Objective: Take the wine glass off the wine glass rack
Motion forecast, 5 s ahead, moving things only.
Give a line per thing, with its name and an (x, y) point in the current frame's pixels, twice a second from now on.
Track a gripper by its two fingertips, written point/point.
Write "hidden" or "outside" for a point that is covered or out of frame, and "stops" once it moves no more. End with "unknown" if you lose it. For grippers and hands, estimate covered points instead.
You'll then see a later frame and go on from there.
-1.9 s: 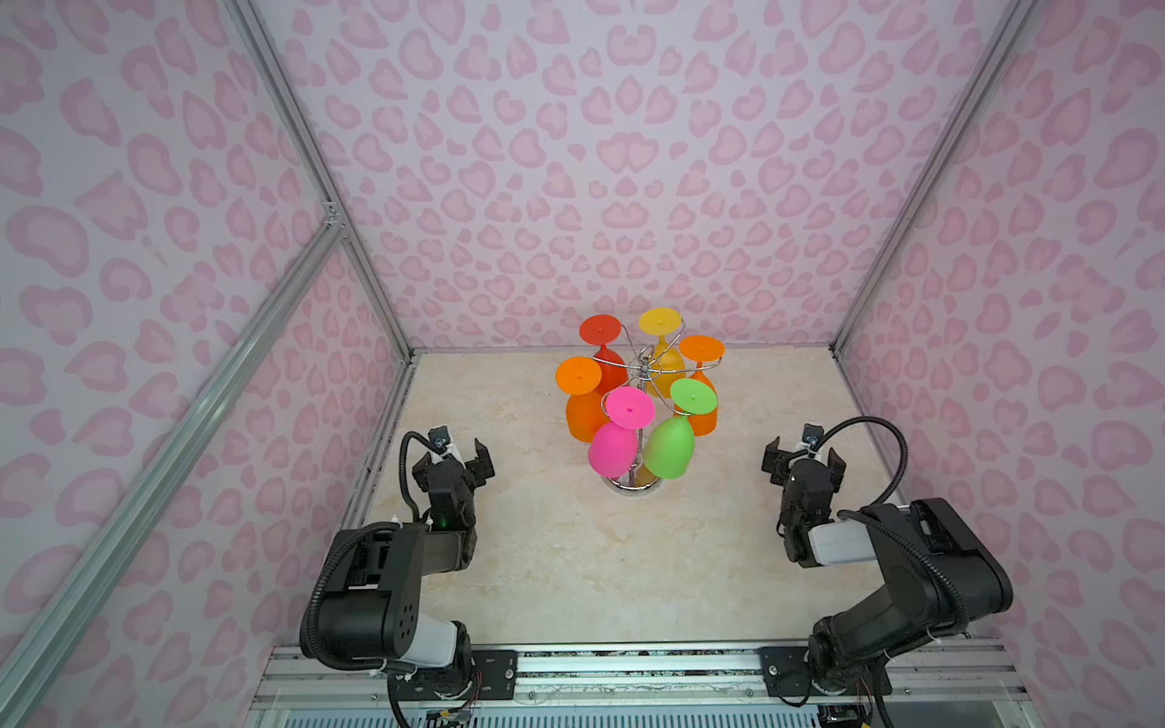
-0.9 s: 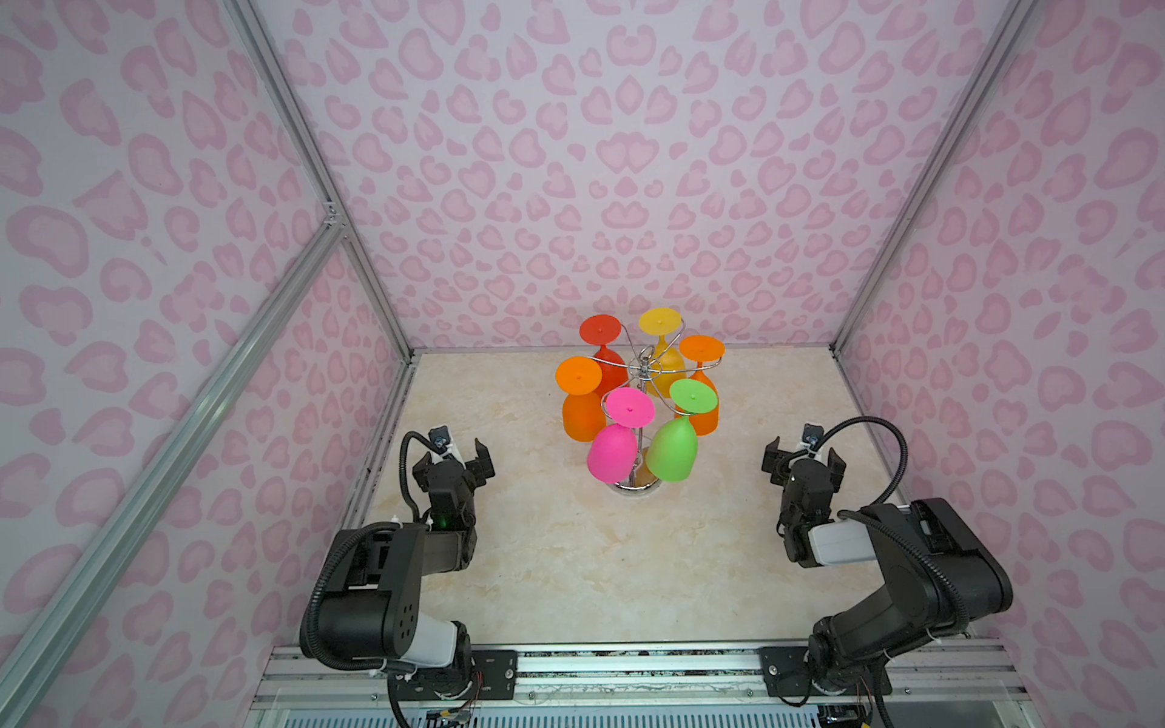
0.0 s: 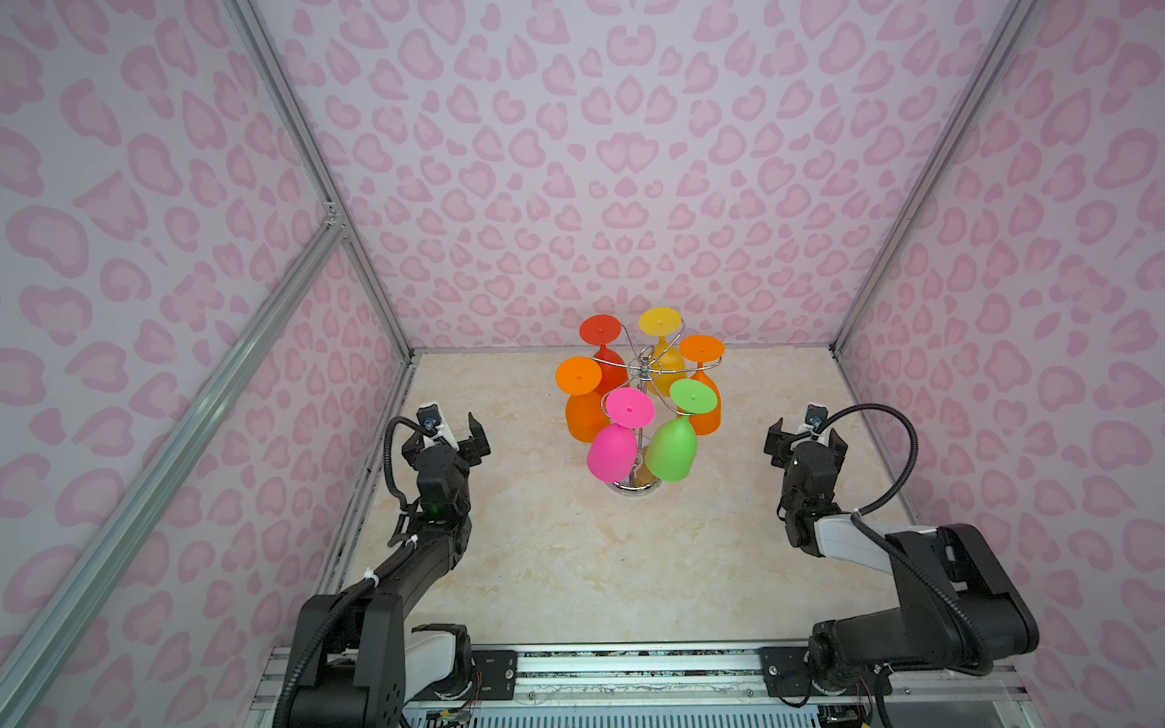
robot's left gripper: (422, 428)/(470, 415) (442, 399)/(490, 388) (476, 393)/(516, 389) (477, 393)/(518, 391) (478, 397)/(519, 395) (479, 401)/(520, 399) stops
robot's right gripper: (782, 421)/(829, 431) (803, 330)/(846, 342) (748, 270)/(768, 282) (685, 285)/(698, 294) (676, 304)/(690, 315) (672, 310)/(684, 320) (671, 310)/(683, 320) (673, 308)/(685, 317) (668, 311)/(680, 320) (661, 315)/(671, 323) (664, 319)/(671, 325)

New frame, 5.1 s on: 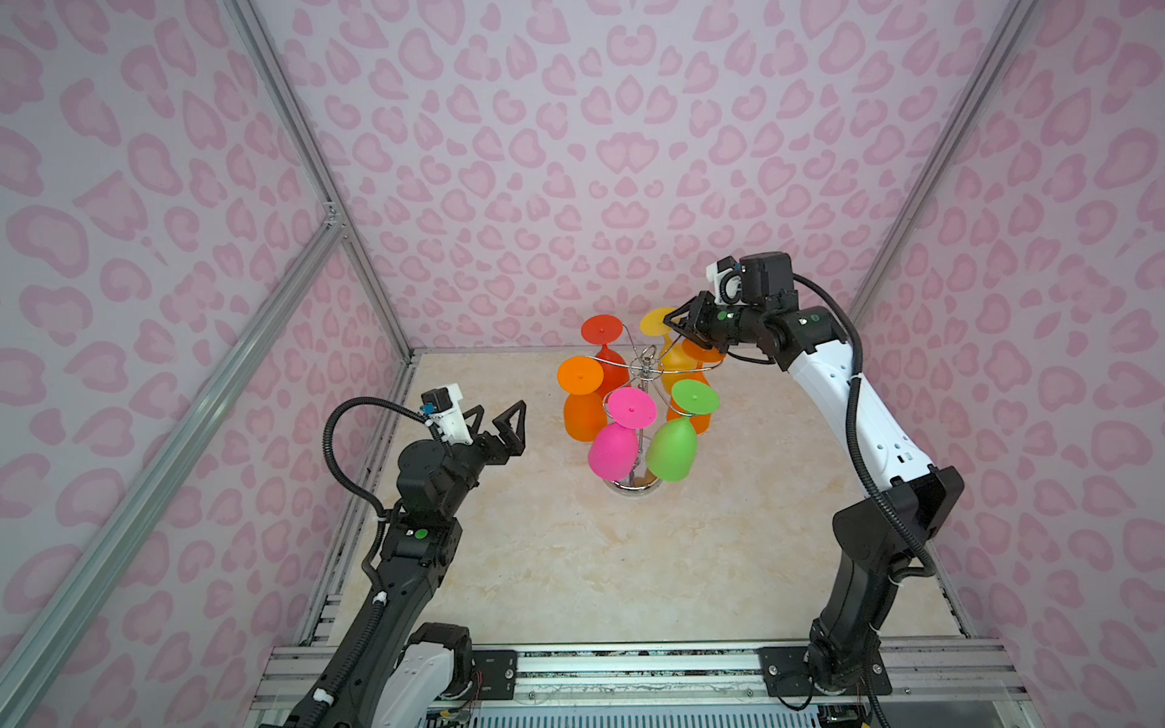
yellow wine glass: (672, 355) (675, 351) (678, 350) (681, 348) (683, 343) (687, 340) (688, 340) (686, 346) (674, 346) (668, 335) (677, 318)
robot's right gripper: (665, 319)/(672, 325) (669, 321)/(670, 322) (671, 321)/(672, 322) (680, 319)/(680, 320) (684, 317)/(684, 317) (688, 311)/(689, 311) (689, 315)/(690, 316) (688, 322)/(688, 323) (677, 322)/(678, 322) (667, 311)/(668, 312) (674, 297)/(674, 297)

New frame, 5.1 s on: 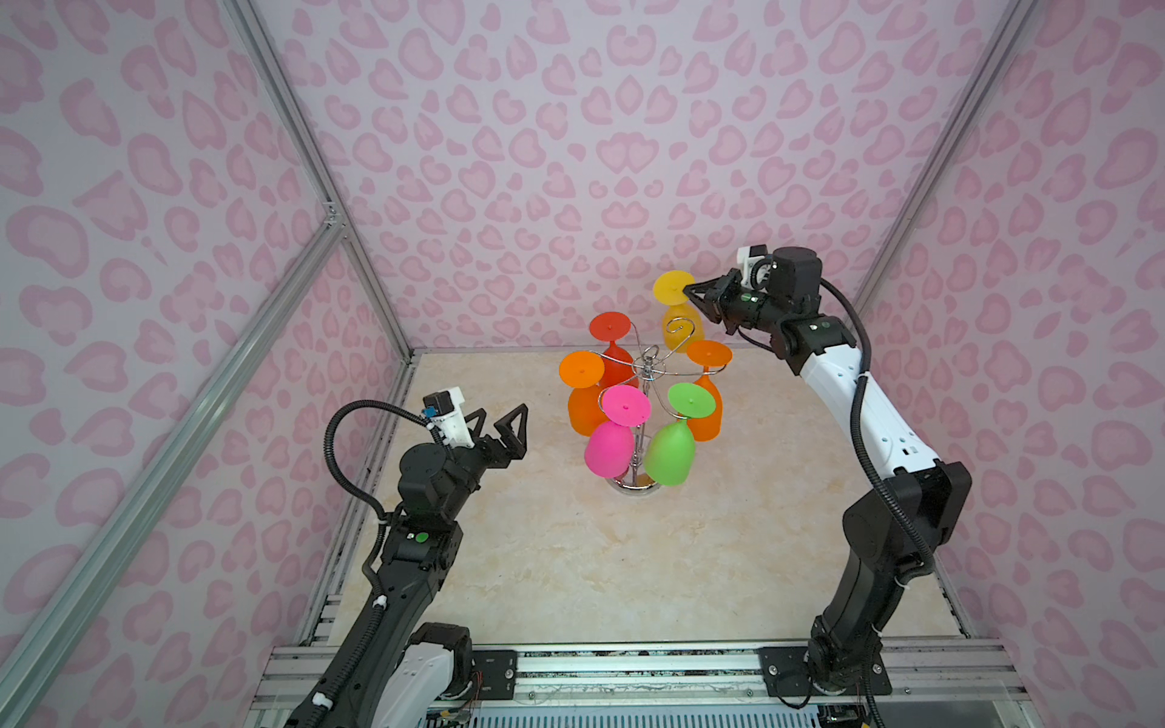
yellow wine glass: (679, 315) (764, 269) (725, 238) (641, 304) (639, 316) (635, 323) (623, 330) (628, 356) (654, 426) (692, 522) hidden
robot's left gripper: (485, 411)/(524, 407) (461, 405)/(505, 403) (527, 349)/(553, 375) (560, 327)/(576, 358) (573, 315)/(583, 346) (600, 328)/(603, 353) (600, 347)/(600, 350) (600, 375)/(600, 377) (639, 446)/(640, 449) (674, 533)/(674, 536) (652, 553)/(652, 555)
robot's right gripper: (685, 289)/(685, 290) (781, 259)/(781, 259) (781, 251)/(780, 251) (710, 311)/(709, 311) (711, 326)/(709, 326) (704, 331)/(703, 331) (708, 319)/(707, 320) (743, 311)/(717, 315) (801, 325)/(812, 336) (820, 379)/(840, 399) (818, 391)/(837, 411)

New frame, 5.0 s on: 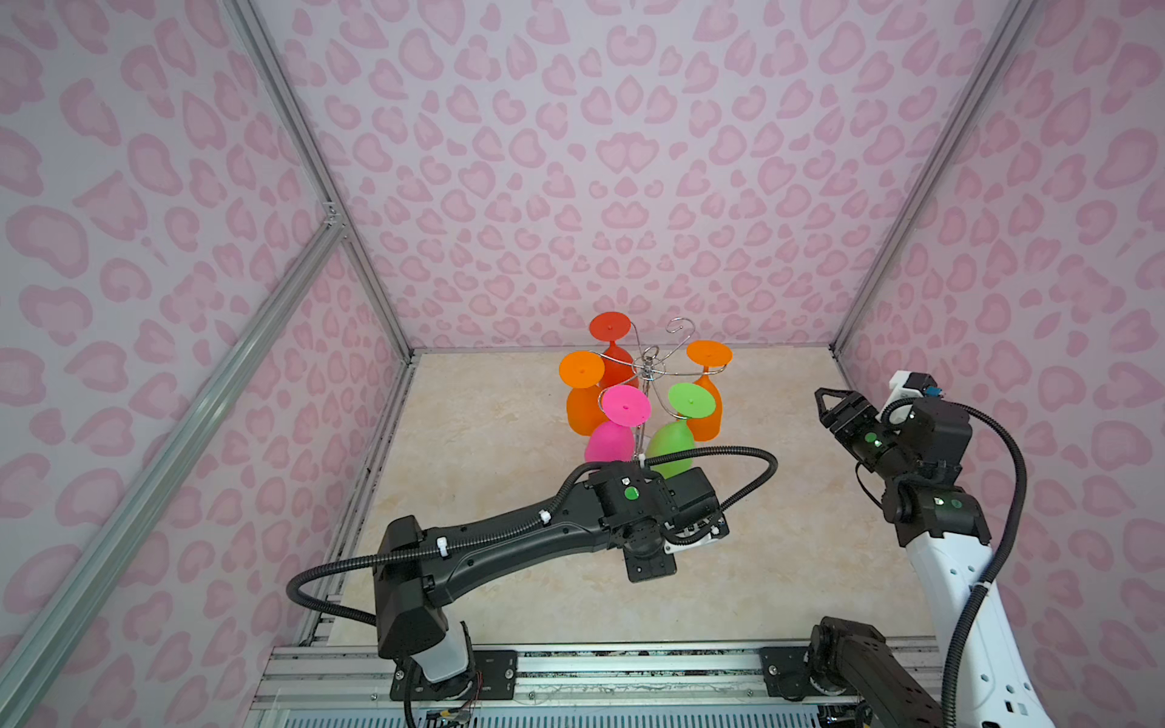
robot's left gripper: (652, 553)/(652, 555) (648, 563)/(648, 565) (644, 561)/(645, 569) (640, 532)/(647, 561) (547, 429)/(591, 477) (467, 402)/(535, 414) stops
robot's right gripper: (818, 391)/(837, 411) (817, 394)/(835, 414) (816, 395)/(834, 415) (813, 397)/(830, 417) (807, 387)/(819, 405) (743, 344)/(746, 356) (725, 336)/(727, 346) (721, 338)/(724, 347) stops

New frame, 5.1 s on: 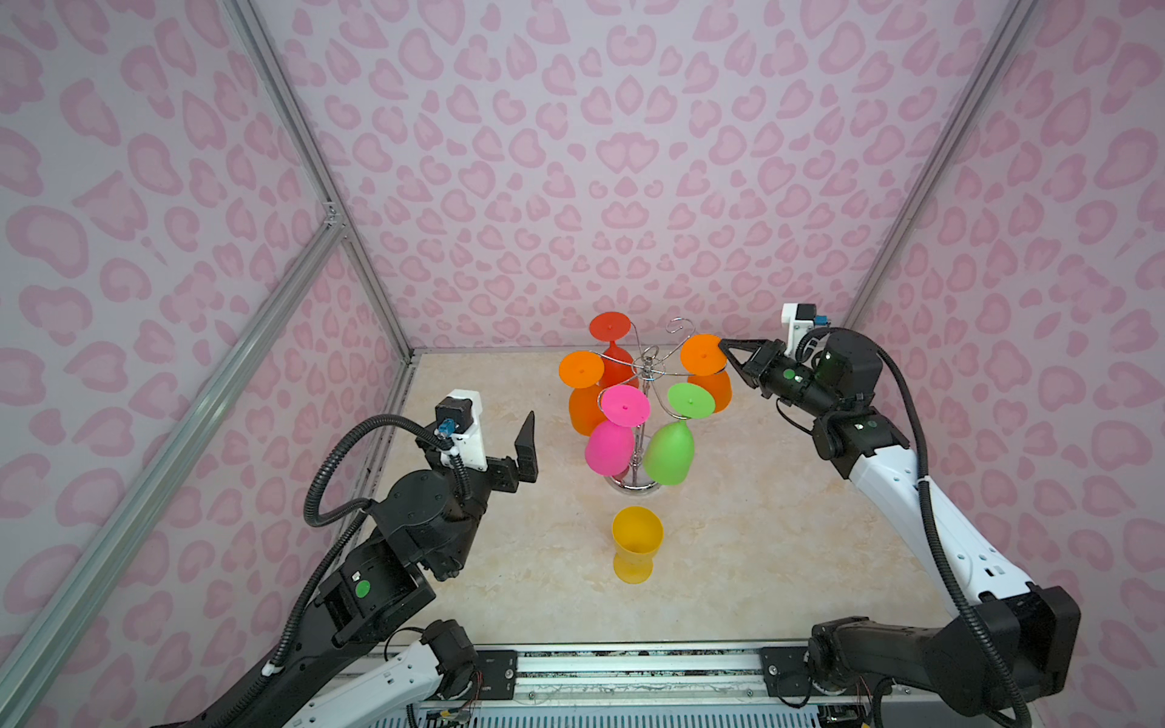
orange wine glass: (706, 375) (712, 371) (718, 375) (707, 376) (690, 375) (704, 358) (749, 335) (771, 311) (739, 302) (683, 313) (654, 325)
robot's left gripper: (466, 405)/(532, 413) (468, 405)/(534, 414) (476, 404)/(541, 414) (478, 403)/(543, 413) (472, 404)/(537, 413) (470, 406)/(535, 414) (477, 406)/(542, 416) (531, 391)/(584, 420) (573, 354)/(593, 383) (598, 333)/(594, 358) (601, 331)/(593, 352)
robot's right gripper: (720, 343)/(720, 344) (731, 340)/(731, 341) (742, 346)/(742, 347) (726, 353)/(726, 354) (709, 342)/(709, 343) (722, 326)/(722, 326) (770, 316)/(770, 316) (842, 292)/(842, 292) (796, 291)/(795, 291) (745, 306)/(744, 306) (727, 314)/(725, 314)

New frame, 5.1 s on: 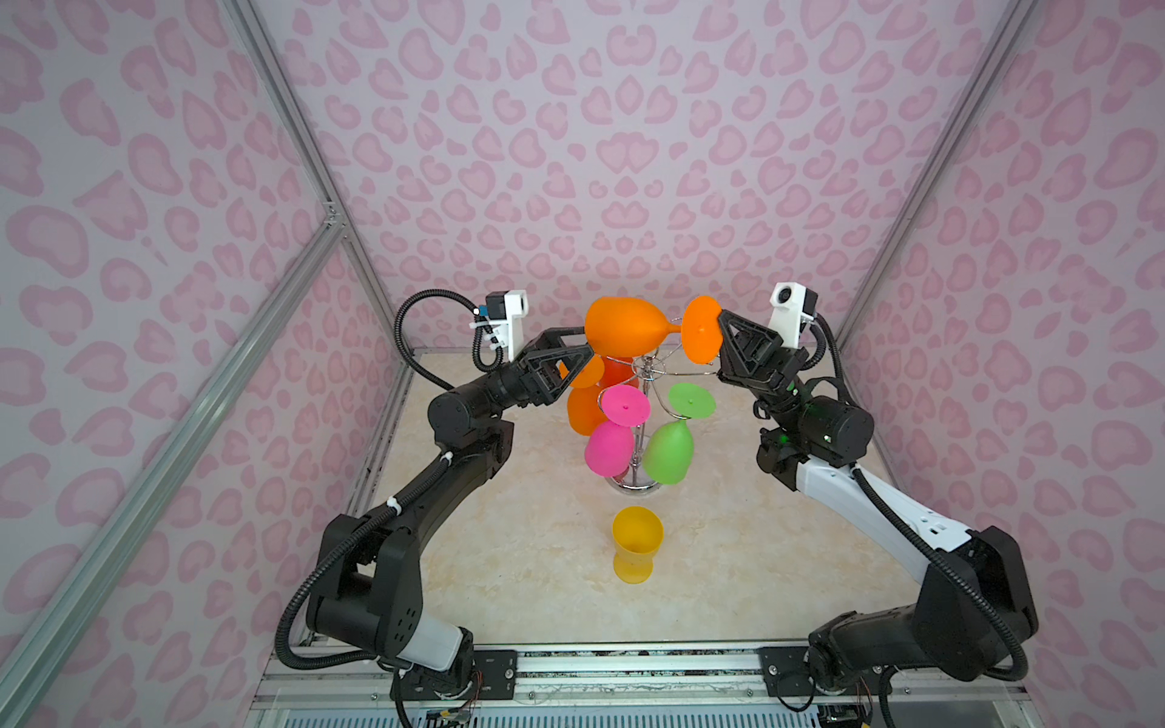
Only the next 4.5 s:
orange wine glass: (648, 328) (633, 334) (619, 340) (645, 365) (690, 430) (725, 486) (694, 535) stops
robot's left gripper: (600, 332)/(592, 351) (595, 339)/(591, 347) (590, 349)/(590, 350) (593, 376)/(593, 378) (666, 444)/(667, 446) (715, 525)/(716, 527) (705, 542)/(705, 544) (709, 556)/(709, 558) (707, 554)/(709, 563) (713, 533)/(717, 557)
robot's right gripper: (722, 314)/(721, 314) (712, 314)/(711, 314) (706, 309)/(697, 311) (761, 306)/(744, 309) (829, 348)/(837, 361) (851, 383)/(857, 399) (843, 390)/(847, 406) stops

